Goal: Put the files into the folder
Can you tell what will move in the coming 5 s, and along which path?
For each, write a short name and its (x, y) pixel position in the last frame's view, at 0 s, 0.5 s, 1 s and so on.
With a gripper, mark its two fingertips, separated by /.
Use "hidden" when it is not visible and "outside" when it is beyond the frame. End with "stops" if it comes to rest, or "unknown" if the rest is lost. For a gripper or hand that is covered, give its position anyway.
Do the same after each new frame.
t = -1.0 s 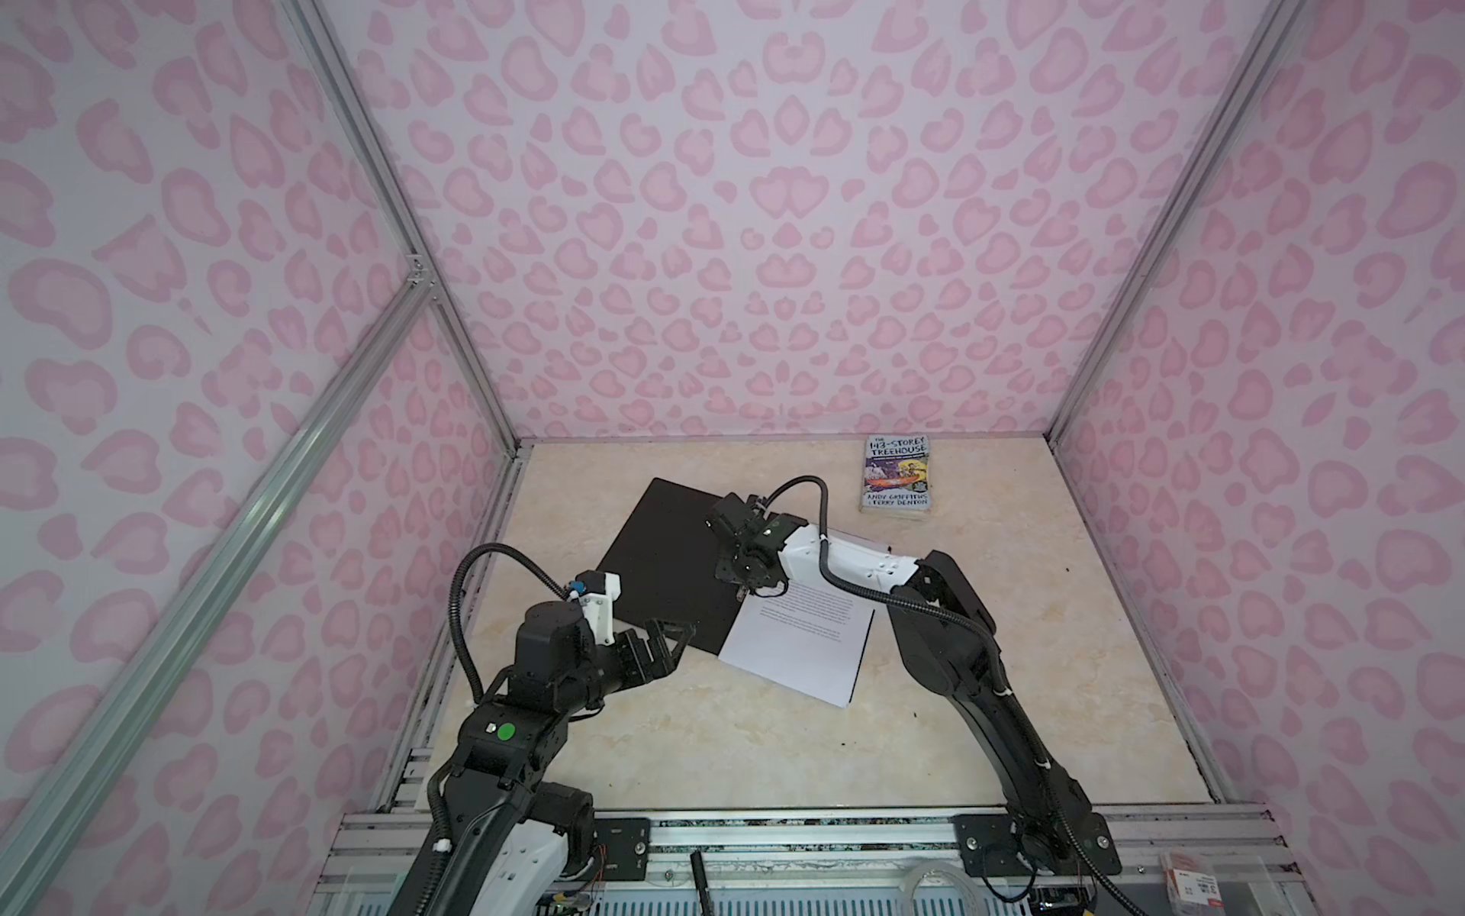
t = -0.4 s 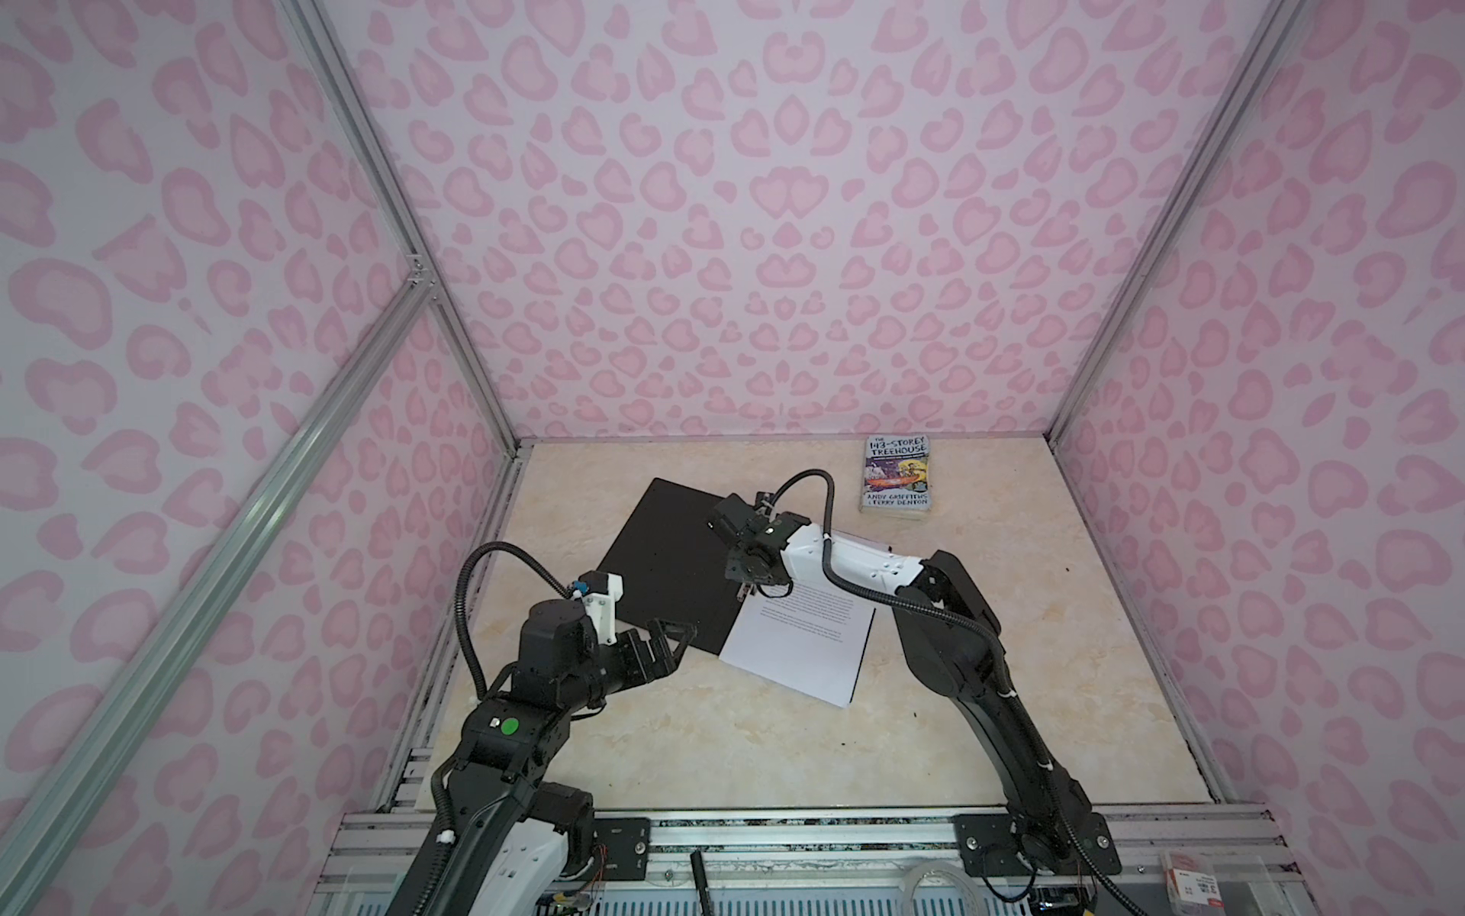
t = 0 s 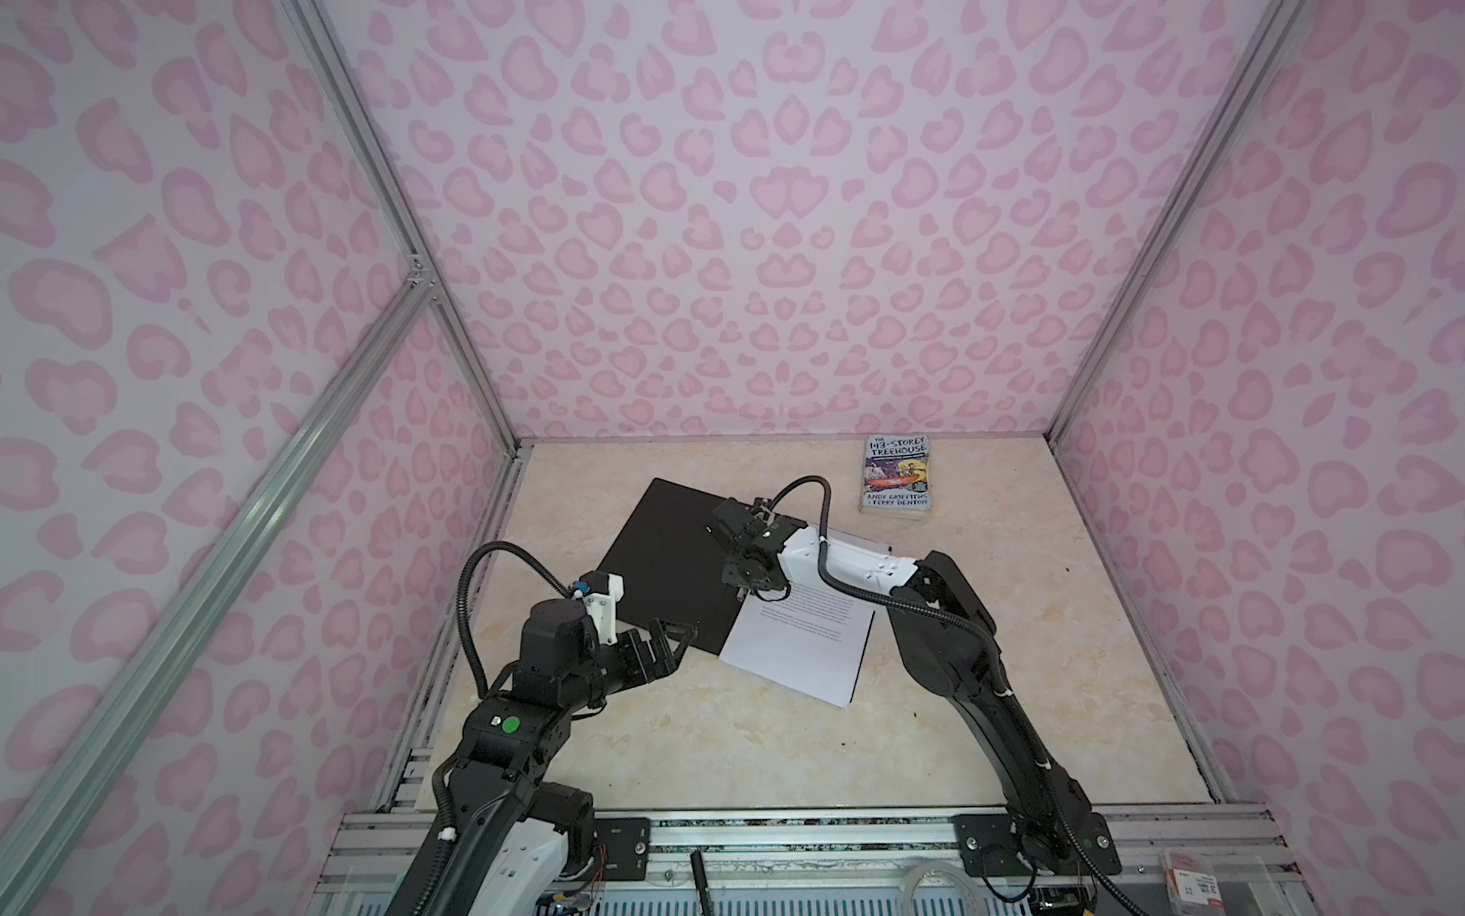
blue folder with black lining: (742, 586) (735, 586) (771, 584) (796, 584) (789, 591) (784, 598) (786, 602) (790, 609) stops
white printed paper sheets: (806, 611) (806, 593) (847, 591) (877, 593) (867, 603) (845, 611) (816, 616) (801, 618) hidden hidden hidden
robot's left gripper: (647, 645)/(691, 629) (646, 647)/(691, 630) (649, 661)/(692, 638) (615, 638)/(656, 606) (655, 617)/(685, 591) (664, 605)/(689, 591) (704, 596)/(731, 590) (808, 592)/(849, 589) (744, 525)/(785, 525) (567, 624)/(626, 600) (523, 607)/(582, 578)
robot's right gripper: (743, 571)/(754, 572) (741, 570)/(744, 571) (777, 565)/(778, 566) (812, 565)/(813, 565) (804, 570)/(805, 571) (734, 602)/(746, 606) (772, 516)/(814, 534) (904, 544)/(947, 565) (936, 548)/(983, 569) (938, 542)/(987, 563) (949, 565)/(1006, 576)

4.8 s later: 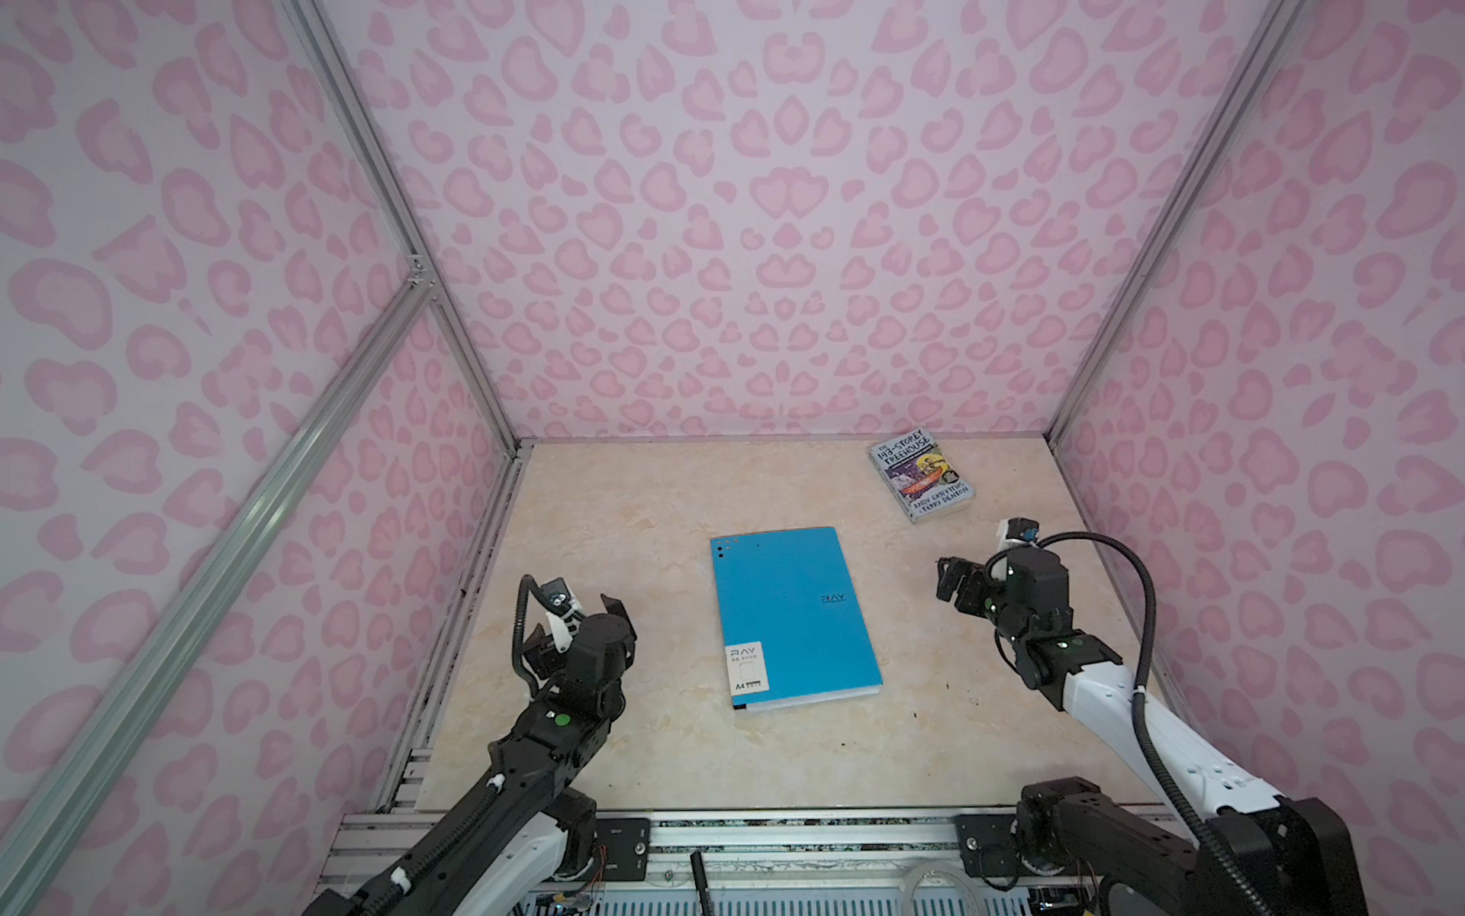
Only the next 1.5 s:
robot's left gripper: (541, 624)/(601, 596) (530, 601)/(588, 579) (540, 572)/(597, 556) (541, 572)/(598, 555)
robot's right gripper: (942, 561)/(996, 575) (963, 560)/(1022, 572) (964, 564)/(1022, 570) (959, 552)/(1017, 554)

